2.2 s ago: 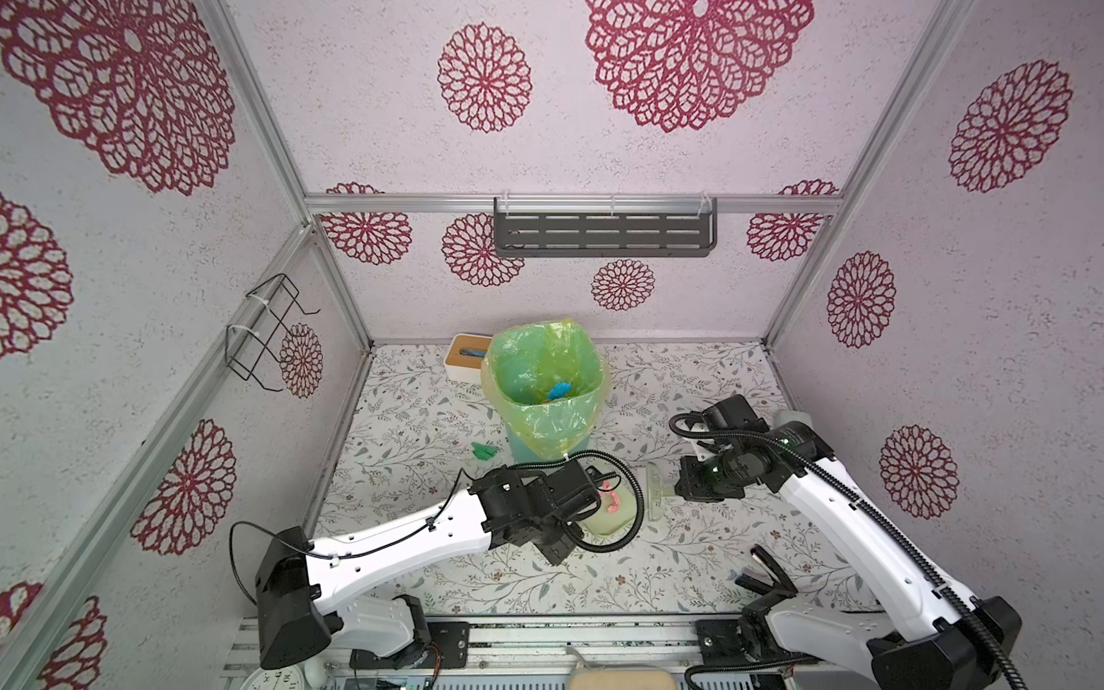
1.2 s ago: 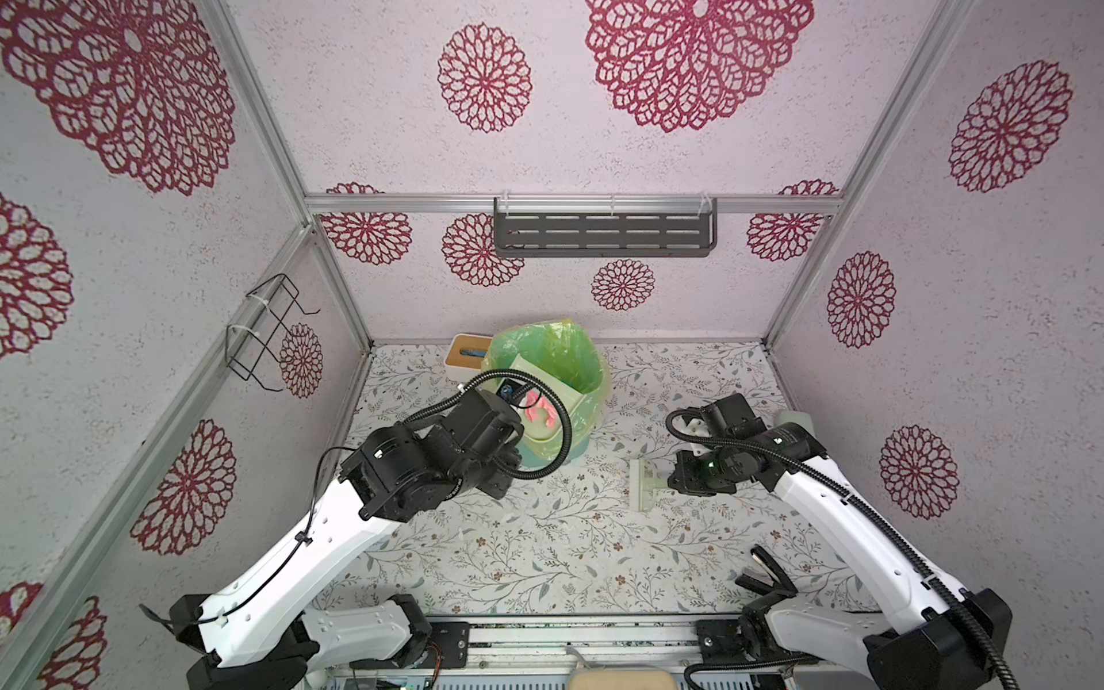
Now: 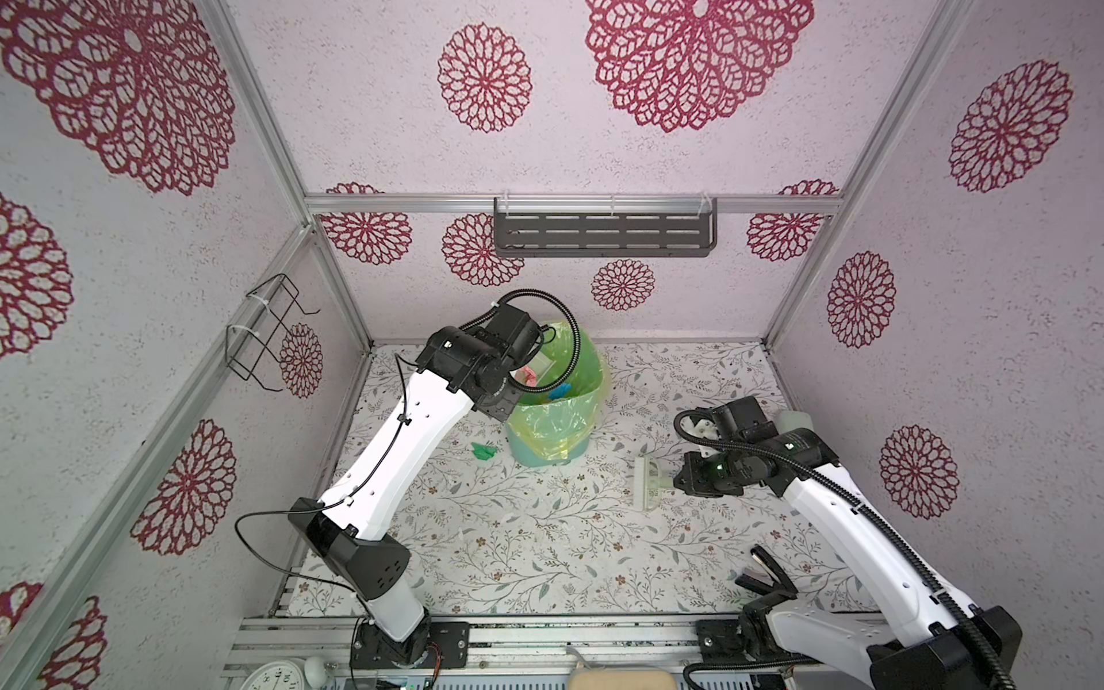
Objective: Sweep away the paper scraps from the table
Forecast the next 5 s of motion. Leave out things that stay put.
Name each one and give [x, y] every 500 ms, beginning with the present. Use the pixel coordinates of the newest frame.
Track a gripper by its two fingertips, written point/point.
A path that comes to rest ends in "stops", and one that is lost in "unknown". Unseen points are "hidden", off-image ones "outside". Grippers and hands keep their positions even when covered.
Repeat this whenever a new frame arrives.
pale green dustpan: [536, 359] [542, 367] [524, 345] [505, 321] [440, 325] [407, 359] [398, 369] [407, 369] stops
pale green hand brush: [656, 483] [654, 483] [649, 484] [625, 493] [586, 521] hidden hidden hidden hidden hidden hidden
green paper scrap: [483, 452] [483, 452] hidden [483, 452] [483, 452] [483, 452] hidden hidden hidden [523, 517] hidden
robot's left gripper: [484, 393]/[493, 399] [494, 382]/[500, 390] [490, 371]/[493, 380] [477, 358]/[483, 366] [415, 384]/[427, 388] [394, 409]/[406, 409] [390, 418]/[401, 417] [397, 417]/[407, 416] stops
robot's right gripper: [676, 483]/[680, 484] [676, 484]/[681, 485] [674, 485]/[678, 486] [652, 491]/[656, 490] [602, 523]/[606, 520] [533, 507]/[535, 502] [504, 457]/[505, 452] [480, 458]/[480, 454] [492, 476]/[492, 471] [513, 542]/[511, 538] [504, 522]/[506, 517]

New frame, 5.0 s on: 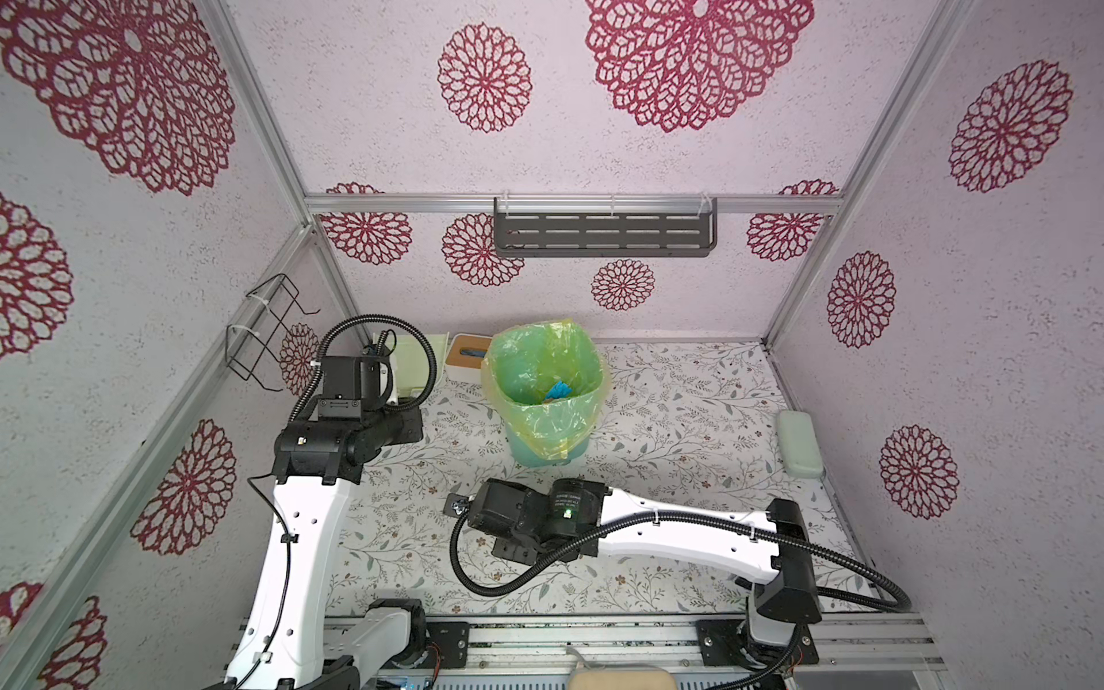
pale green dustpan: [411, 369] [413, 368] [442, 387] [491, 421] [562, 485] [587, 522] [597, 536] stops
pale green hand brush: hidden [526, 528] [560, 525] [621, 520] [651, 500] [662, 494] [659, 478] [652, 486] [642, 494] [629, 499] [638, 494]
green paper scrap: hidden [526, 533] [561, 523] [621, 514] [627, 509] [626, 509] [629, 511] [628, 511] [627, 511] hidden hidden
robot's left gripper: [404, 415]/[415, 413] [404, 413]/[414, 411] [432, 430]/[442, 430] [467, 461]/[477, 463] [525, 526]/[533, 531] [540, 552]/[548, 560] [553, 552]/[559, 559] stops
robot's right gripper: [504, 522]/[506, 517] [520, 528]/[523, 525] [578, 524]/[582, 523] [645, 525]/[649, 525] [668, 505]/[672, 504] [682, 492]/[686, 491] [668, 475]/[672, 474] [661, 481]/[665, 479] [650, 491]/[654, 488] [622, 503]/[626, 501] [629, 500]/[634, 498]

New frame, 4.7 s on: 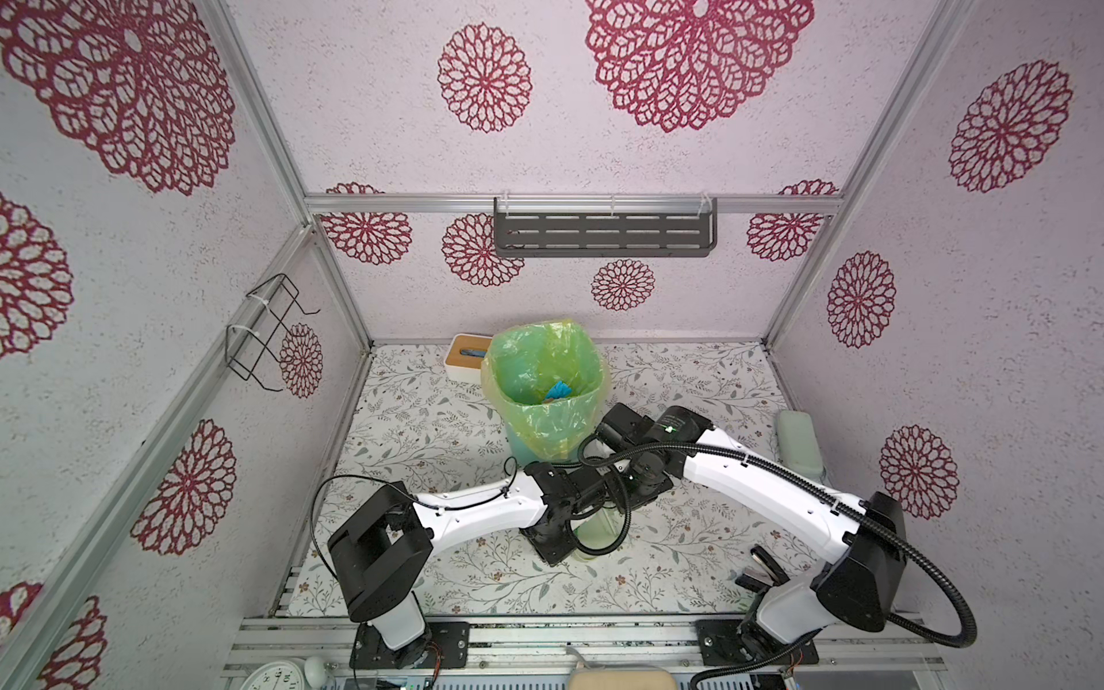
pale green dustpan: [592, 533] [594, 533] [603, 521] [600, 474] [560, 408] [517, 358] [531, 354] [539, 363] [516, 339] [505, 341] [450, 357]
pale green hand brush: [623, 500] [648, 489] [671, 485] [683, 488] [679, 488] [677, 490] [675, 494] [671, 496] [666, 493] [669, 487] [684, 466]
green paper scrap: hidden hidden hidden hidden [556, 403] [512, 356] [524, 362] hidden hidden hidden hidden
robot's left gripper: [547, 548]/[553, 556] [553, 543]/[559, 550] [561, 542]/[567, 550] [563, 502]/[571, 511] [502, 432]/[512, 437] [471, 388]/[481, 392] [480, 376]/[489, 382] [491, 377]/[495, 386] [481, 357]/[484, 366] [483, 353]/[485, 362] [439, 363]/[449, 369]
robot's right gripper: [620, 504]/[624, 502] [645, 493]/[649, 492] [688, 489]/[693, 489] [697, 494]/[701, 494] [695, 490]/[700, 490] [695, 491]/[699, 491] [696, 496]/[700, 497] [692, 497]/[696, 497] [688, 494]/[692, 494] [688, 492]/[692, 492] [709, 464]/[713, 465]

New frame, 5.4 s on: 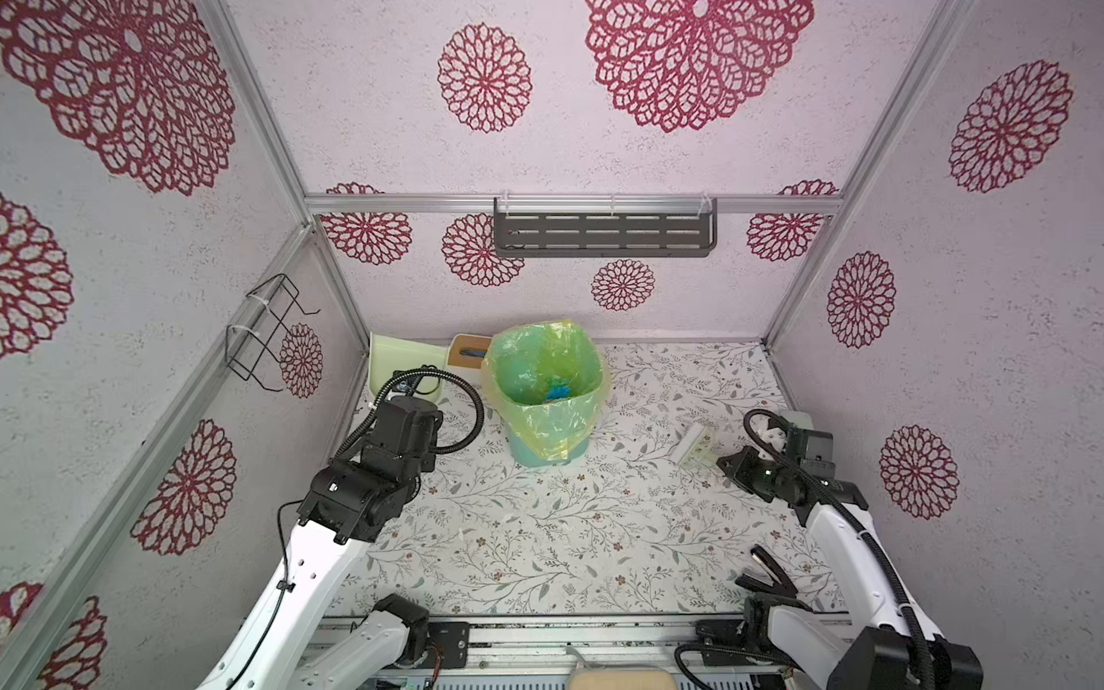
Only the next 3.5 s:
pale green dustpan: [405, 369] [410, 404] [414, 438] [435, 467] [443, 471] stops
pale green hand brush: [697, 448] [693, 464] [688, 480] stops
robot's left gripper: [397, 429]/[408, 429] [415, 463]/[424, 460] [425, 481]/[434, 477] [441, 501]/[449, 497] [431, 505]/[467, 485] [398, 458]/[445, 443] [369, 442]/[414, 427] [379, 441]/[422, 429]
robot's right gripper: [719, 462]/[722, 464] [715, 485]/[717, 487] [712, 499]/[728, 518] [722, 467]/[747, 488] [717, 458]/[747, 479] [703, 432]/[748, 440] [699, 445]/[743, 447] [708, 440]/[753, 444]

